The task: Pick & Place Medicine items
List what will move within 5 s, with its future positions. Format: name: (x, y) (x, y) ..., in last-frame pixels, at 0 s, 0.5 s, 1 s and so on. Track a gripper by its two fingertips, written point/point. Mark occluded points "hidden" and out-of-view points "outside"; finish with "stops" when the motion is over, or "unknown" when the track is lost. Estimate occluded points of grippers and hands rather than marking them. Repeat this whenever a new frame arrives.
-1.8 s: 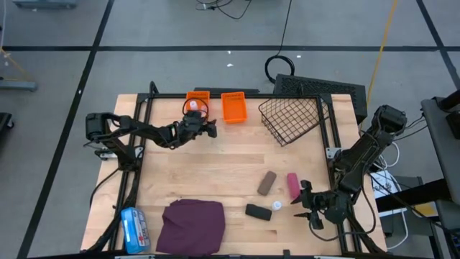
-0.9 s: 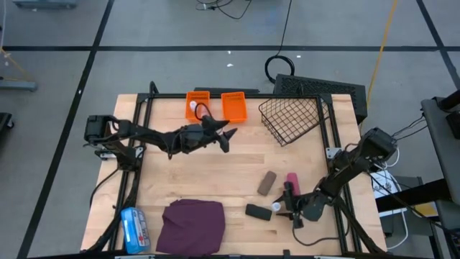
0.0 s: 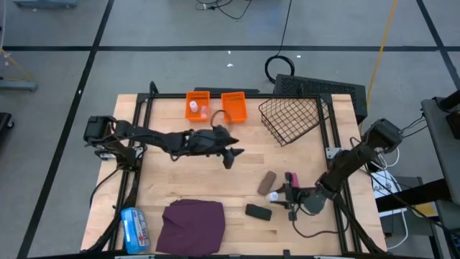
small white-capped bottle: (272, 196) (265, 183) (264, 181) (264, 180) (264, 179) (264, 179) (259, 161) (234, 110) (203, 90) (197, 97) (198, 102)
robot's left gripper: (240, 141)/(244, 150) (261, 162)/(261, 175) (263, 168)/(264, 181) (266, 170)/(267, 183) (266, 170)/(267, 183) (265, 172)/(266, 182) (263, 163)/(264, 170) (235, 106)/(239, 112) (202, 85)/(207, 87) (198, 93)/(203, 94) (197, 97)/(202, 97)
robot's right gripper: (270, 200)/(269, 195) (263, 186)/(263, 181) (260, 182)/(260, 177) (260, 182)/(260, 177) (259, 182)/(259, 177) (259, 182)/(259, 177) (258, 182)/(259, 174) (260, 190)/(260, 175) stops

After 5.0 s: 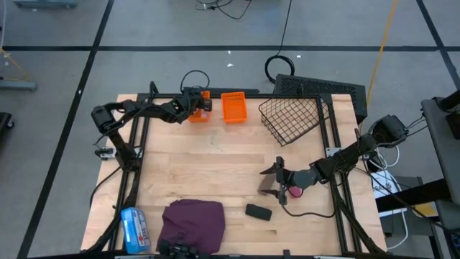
pink bandage roll: (293, 186) (293, 186) (293, 186) (292, 186) (288, 186) (276, 180) (261, 173) (256, 173) (255, 172) (254, 160) (245, 137)
robot's left gripper: (197, 97)/(202, 97) (193, 95)/(205, 97) (201, 89)/(213, 93) (207, 95)/(218, 103) (213, 105)/(224, 114) (222, 118)/(230, 128) (243, 144)/(244, 157) (257, 163)/(256, 177) (255, 168)/(255, 173) (252, 150)/(252, 154) (240, 133)/(240, 136)
robot's right gripper: (260, 189)/(260, 175) (260, 189)/(261, 175) (265, 190)/(265, 176) (291, 192)/(299, 181) (287, 191)/(295, 184) (280, 185)/(281, 184) (261, 174)/(261, 172) (254, 175)/(255, 173) (257, 175)/(257, 173) (266, 173)/(267, 167) (271, 162)/(272, 157)

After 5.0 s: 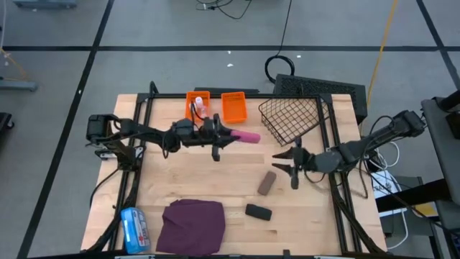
pink bandage roll: (245, 137) (243, 131) (241, 129) (239, 126) (236, 118) (236, 117) (236, 117) (236, 120) (236, 123) stops
robot's left gripper: (240, 133)/(240, 136) (238, 127)/(238, 131) (236, 126)/(236, 129) (235, 123)/(235, 126) (231, 114)/(231, 118) (231, 114)/(230, 117) (231, 116)/(230, 119) (230, 117)/(228, 122) (219, 110)/(220, 125) (238, 120)/(237, 134) (238, 122)/(237, 125)
robot's right gripper: (271, 162)/(272, 157) (275, 133)/(277, 129) (273, 118)/(275, 115) (248, 122)/(254, 110) (244, 124)/(247, 113) (246, 119)/(248, 114) (245, 121)/(247, 115) (244, 122)/(244, 121) (246, 123)/(246, 122) stops

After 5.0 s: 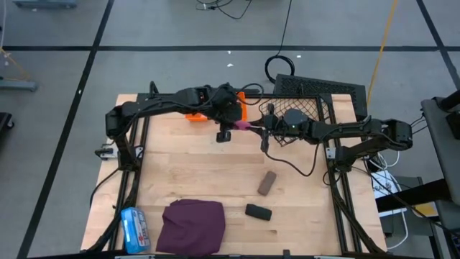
pink bandage roll: (238, 124) (236, 97) (236, 100) (236, 104) (236, 107) stops
brown bandage roll: (267, 183) (267, 183) (267, 183) (267, 183) (267, 183) (267, 183) (267, 183) (266, 183) (264, 186) (262, 189) (260, 191)
robot's left gripper: (238, 122)/(237, 125) (237, 96)/(239, 97) (233, 95)/(236, 95) (237, 101)/(240, 101) (236, 101)/(242, 100) (239, 101)/(245, 101) (245, 96)/(249, 103) (245, 106)/(247, 115) stops
robot's right gripper: (246, 125)/(246, 125) (255, 115)/(259, 107) (257, 115)/(261, 107) (257, 114)/(261, 107) (257, 114)/(261, 107) (257, 116)/(261, 109) (260, 156)/(259, 148) (270, 180)/(267, 171) (268, 181)/(265, 173) (268, 185)/(265, 177) (266, 189)/(261, 182)

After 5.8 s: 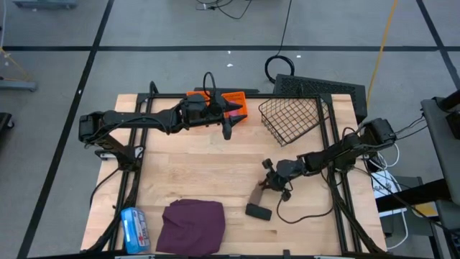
brown bandage roll: (257, 194) (254, 174) (251, 155) (249, 140) (247, 137) (242, 118) (236, 102) (236, 104) (237, 103) (240, 105) (241, 106)
robot's left gripper: (243, 106)/(246, 115) (243, 112)/(246, 121) (246, 129)/(248, 138) (250, 133)/(252, 140) (250, 138)/(251, 143) (246, 118)/(246, 119) (236, 95)/(237, 96) (237, 101)/(239, 101) (237, 100)/(239, 99) (236, 100)/(241, 99) (246, 105)/(249, 108)
robot's right gripper: (262, 185)/(262, 185) (259, 143)/(259, 143) (257, 134)/(257, 134) (255, 138)/(255, 138) (254, 139)/(254, 139) (258, 140)/(261, 135) (263, 135)/(266, 130) stops

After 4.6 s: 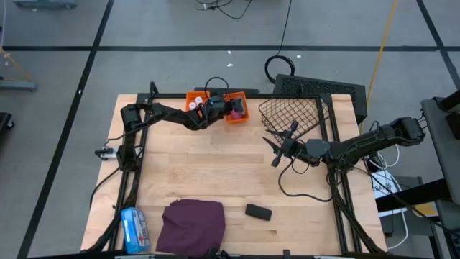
black bandage roll: (259, 212) (259, 212) (259, 212) (259, 212) (259, 202) (260, 185) (260, 168) (248, 147) (241, 136) (240, 133) (239, 132)
robot's left gripper: (236, 100)/(241, 99) (246, 110)/(249, 113) (229, 123)/(230, 132) (225, 129)/(226, 139) (229, 133)/(229, 142) (230, 131)/(230, 140) (208, 121)/(210, 130) (223, 128)/(225, 135) (229, 127)/(232, 136) (233, 129)/(235, 138) (233, 126)/(233, 128)
robot's right gripper: (263, 135)/(266, 131) (263, 140)/(265, 135) (263, 195)/(264, 182) (260, 219)/(260, 205) (264, 213)/(265, 202) (259, 201)/(259, 193) (266, 171)/(267, 163) (251, 149)/(252, 142) (247, 133)/(249, 128) stops

